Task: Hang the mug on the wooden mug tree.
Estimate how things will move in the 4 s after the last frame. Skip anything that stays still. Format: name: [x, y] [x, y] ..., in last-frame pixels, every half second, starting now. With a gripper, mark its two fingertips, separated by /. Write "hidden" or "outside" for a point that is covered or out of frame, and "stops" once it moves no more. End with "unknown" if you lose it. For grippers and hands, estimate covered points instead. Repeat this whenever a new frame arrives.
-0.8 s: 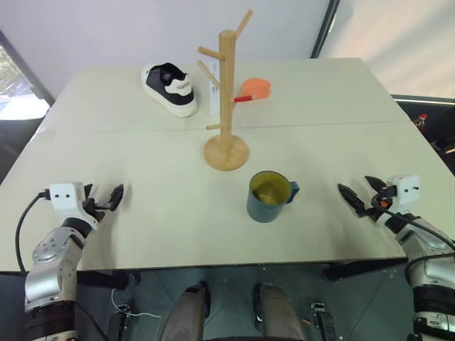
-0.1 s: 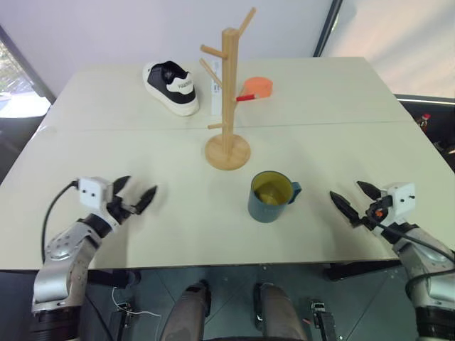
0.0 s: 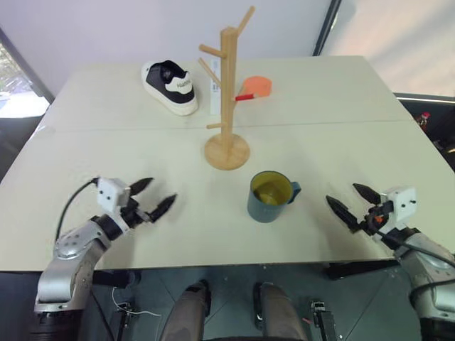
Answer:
blue mug with yellow interior: [271, 196] [271, 196] [269, 196] [270, 197] [258, 179] [252, 153] [251, 129] [239, 122] [240, 126]
left gripper: [154, 178]/[177, 194] [196, 192]/[211, 221] [203, 195]/[218, 227] [202, 194]/[217, 227] [189, 179]/[207, 208] [184, 161]/[203, 189] [191, 150]/[211, 182] [192, 149]/[212, 180] [191, 148]/[212, 178]
right gripper: [326, 196]/[353, 184] [298, 200]/[322, 184] [284, 201]/[307, 182] [287, 194]/[295, 186] [276, 163]/[279, 158] [269, 129]/[271, 125] [265, 106]/[266, 102] [251, 101]/[254, 91] [247, 107]/[259, 77]

